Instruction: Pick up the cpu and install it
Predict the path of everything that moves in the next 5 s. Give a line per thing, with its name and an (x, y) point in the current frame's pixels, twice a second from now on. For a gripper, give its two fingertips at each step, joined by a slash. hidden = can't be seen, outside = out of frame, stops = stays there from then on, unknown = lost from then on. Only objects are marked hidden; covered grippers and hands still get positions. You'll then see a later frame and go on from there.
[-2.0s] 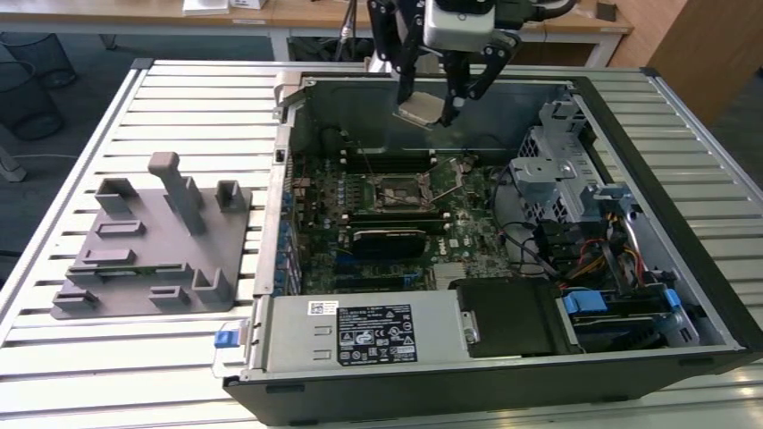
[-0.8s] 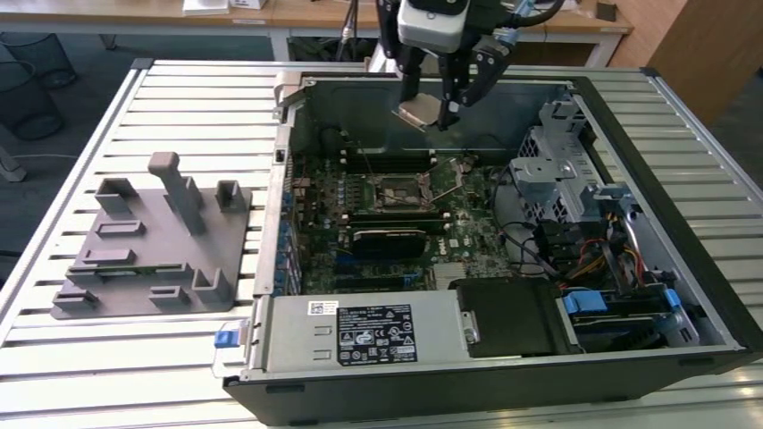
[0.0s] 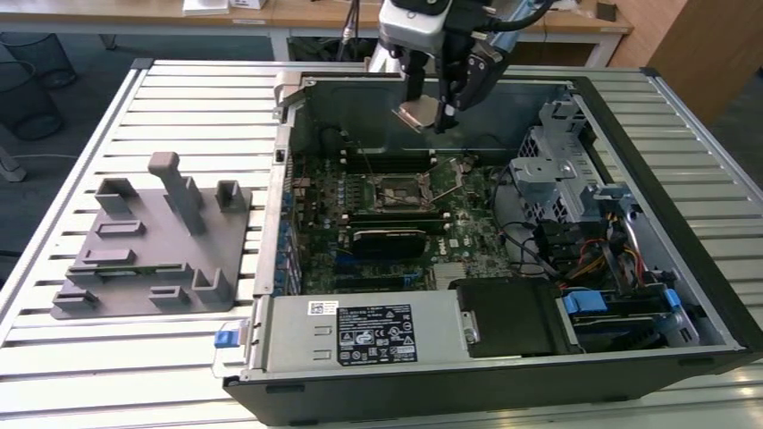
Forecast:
gripper: (440, 136)/(413, 113) (438, 137)/(415, 114) (437, 139)/(417, 114) (436, 141)/(418, 115) (434, 143)/(420, 116) (433, 144)/(422, 117) (431, 145)/(424, 118) (430, 144)/(424, 117) (428, 141)/(422, 116) (427, 145)/(421, 119) (425, 150)/(420, 124)

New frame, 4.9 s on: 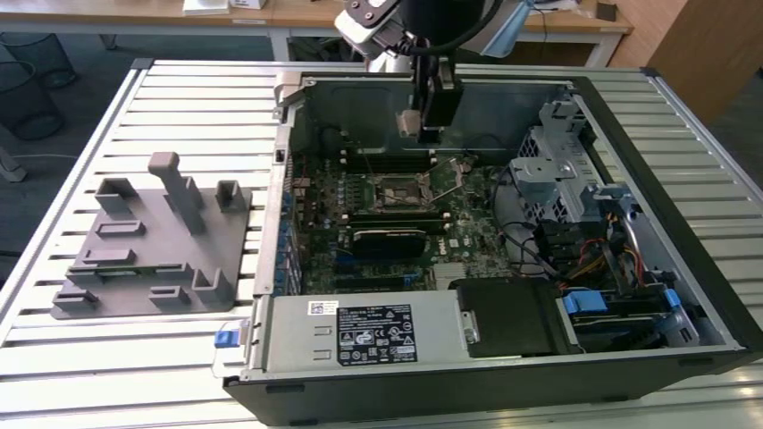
square silver CPU: (417, 123) (416, 127) (414, 130) (413, 131) (412, 133) (412, 138) (411, 140) (411, 144) (410, 147) stops
gripper: (426, 149)/(420, 123) (424, 154)/(419, 128) (422, 156)/(417, 130) (420, 155)/(415, 131) (419, 156)/(414, 132) (418, 161)/(412, 137) (417, 164)/(411, 140) (416, 166)/(410, 143) (415, 170)/(410, 147) stops

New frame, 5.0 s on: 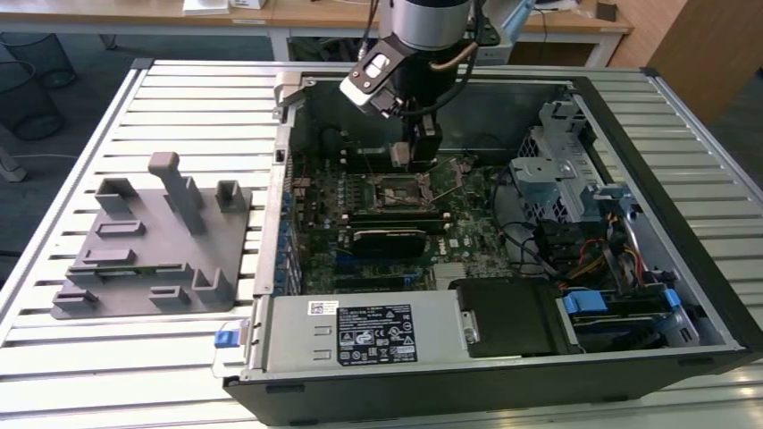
square silver CPU: (409, 153) (408, 156) (408, 159) (407, 163) (406, 165) (405, 168) (405, 170) (405, 173) (404, 177) stops
gripper: (414, 176)/(409, 153) (413, 178)/(408, 155) (413, 182)/(408, 159) (412, 185)/(407, 163) (411, 188)/(406, 166) (410, 190)/(405, 168) (410, 192)/(405, 169) (409, 196)/(404, 173) (407, 199)/(403, 177) stops

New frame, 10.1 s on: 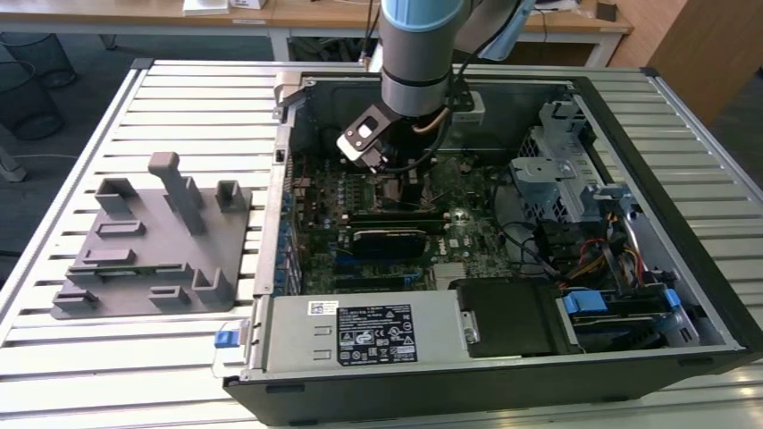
gripper: (403, 211)/(400, 189) (404, 213)/(400, 187) (404, 213)/(400, 187) (404, 212)/(400, 186) (404, 210)/(401, 184) (404, 208)/(401, 182) (404, 203)/(401, 185) (403, 197)/(402, 191) stops

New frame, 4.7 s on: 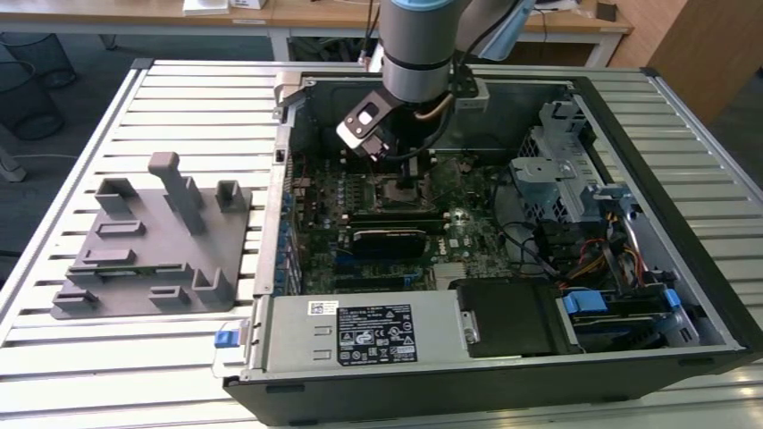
gripper: (403, 193)/(403, 192) (403, 191)/(403, 191) (403, 189)/(403, 189) (403, 188)/(403, 187) (404, 185)/(404, 185) (404, 178)/(404, 178) (405, 172)/(405, 172) (406, 176)/(406, 176) (410, 177)/(410, 177) (416, 177)/(416, 177) (419, 175)/(418, 175)

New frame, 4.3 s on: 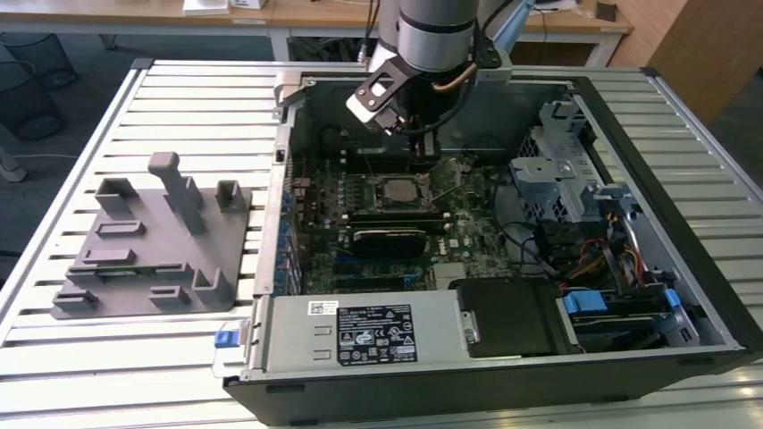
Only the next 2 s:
gripper: (415, 177)/(415, 177) (416, 175)/(416, 175) (427, 175)/(427, 175) (440, 175)/(440, 174) (449, 174)/(449, 174)

